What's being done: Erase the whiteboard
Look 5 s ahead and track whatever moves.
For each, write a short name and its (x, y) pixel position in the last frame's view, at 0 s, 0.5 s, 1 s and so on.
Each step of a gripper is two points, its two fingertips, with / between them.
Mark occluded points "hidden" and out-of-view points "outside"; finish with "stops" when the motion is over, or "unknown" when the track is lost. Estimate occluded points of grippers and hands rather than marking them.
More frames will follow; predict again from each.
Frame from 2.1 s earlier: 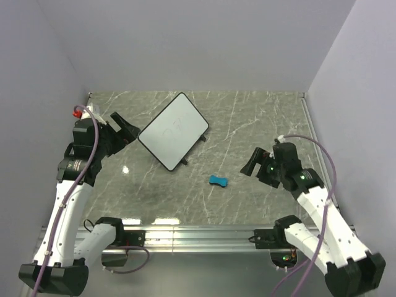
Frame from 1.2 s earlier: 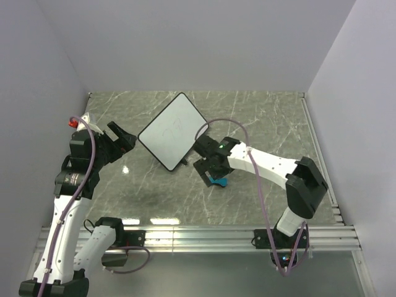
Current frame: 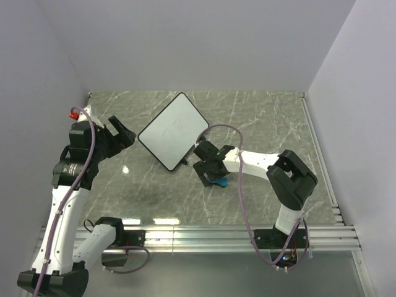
blue bone-shaped eraser: (218, 181) (218, 183) (219, 178) (225, 170) (225, 170) (224, 170) (222, 170) (210, 155) (184, 122) (179, 125) (176, 122)
robot's left gripper: (115, 145)/(134, 134) (116, 145)/(135, 134) (116, 145)/(134, 134) (114, 146)/(133, 135) (110, 151)/(130, 139) (110, 151)/(130, 139) (109, 154)/(129, 143) (124, 130)/(142, 120) (141, 116)/(155, 110) (155, 115)/(160, 112) (164, 114)/(166, 113)
robot's right gripper: (208, 184)/(224, 174) (208, 183)/(216, 179) (214, 174)/(221, 172) (210, 154)/(225, 154) (222, 169)/(236, 168) (217, 168)/(231, 166) (219, 173)/(225, 171) (212, 160)/(213, 160) (180, 121)/(183, 122) (176, 127)/(180, 128) (174, 124)/(177, 126)

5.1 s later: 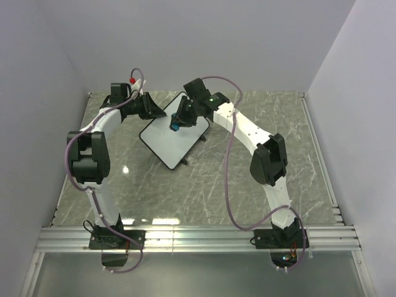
blue bone-shaped eraser: (175, 122) (172, 129) (177, 141) (175, 138) (166, 131) (168, 136) (182, 117) (183, 129) (182, 124) (184, 110) (190, 125)
robot's right gripper: (173, 123)/(176, 125) (165, 127)/(168, 129) (178, 148)/(181, 149) (164, 127)/(168, 128) (163, 133)/(167, 134) (167, 139)/(171, 141) (178, 116)/(181, 118) (181, 139)/(184, 142) (175, 121)/(178, 123) (181, 107)/(183, 110) (186, 126)/(188, 128)

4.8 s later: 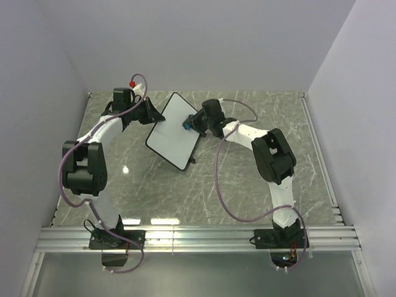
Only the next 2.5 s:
blue bone-shaped eraser: (189, 122) (192, 131) (224, 135) (237, 166) (240, 174) (242, 176)
robot's left gripper: (164, 119)/(165, 119) (165, 123)/(168, 122) (161, 130)/(171, 128) (146, 127)/(164, 122) (133, 123)/(152, 116) (126, 132)/(145, 125)
robot's right gripper: (186, 123)/(188, 126) (189, 130)/(192, 132) (220, 132)/(223, 134) (236, 169)/(240, 171) (226, 157)/(245, 164) (241, 144)/(258, 150)

